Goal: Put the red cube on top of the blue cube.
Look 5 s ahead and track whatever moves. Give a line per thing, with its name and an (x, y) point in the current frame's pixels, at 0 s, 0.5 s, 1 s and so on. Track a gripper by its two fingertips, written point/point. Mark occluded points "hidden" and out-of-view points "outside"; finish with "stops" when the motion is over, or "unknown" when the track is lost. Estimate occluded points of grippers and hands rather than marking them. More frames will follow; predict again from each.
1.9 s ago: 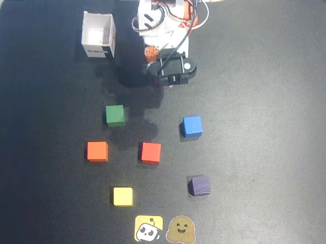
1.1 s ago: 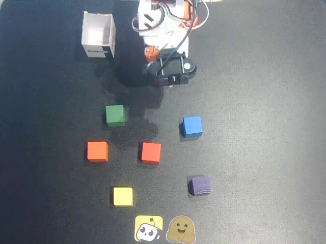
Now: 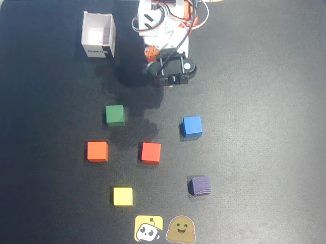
gripper: (168, 84)/(168, 84) (168, 84)/(168, 84) (168, 84)/(168, 84) (168, 84)/(168, 84) (168, 84)/(168, 84) (168, 83)/(168, 83) (168, 86)/(161, 86) (171, 102)/(157, 102) (162, 137)/(145, 135) (162, 143)/(146, 142) (163, 145)/(147, 143)

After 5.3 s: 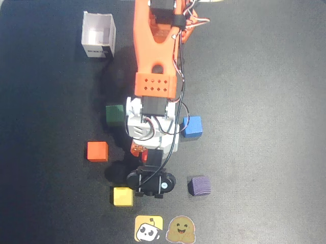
red cube: (151, 153) (151, 153) (154, 151) (158, 143) (174, 131) (191, 120) (194, 118) (193, 119) stops
gripper: (162, 154)/(146, 152) (164, 154)/(148, 151) (163, 154)/(153, 152) (164, 143)/(153, 141) (181, 128)/(170, 128) (200, 120)/(189, 121) (204, 116)/(193, 117) (202, 118)/(192, 119) (201, 120)/(190, 120) stops

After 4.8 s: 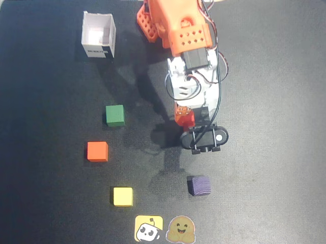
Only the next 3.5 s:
gripper: (201, 119)/(188, 120) (201, 119)/(183, 120) (206, 118)/(188, 119) (190, 107)/(181, 107) (174, 95)/(172, 95) (174, 91)/(172, 91) (168, 84)/(167, 84) (168, 84)/(167, 84)

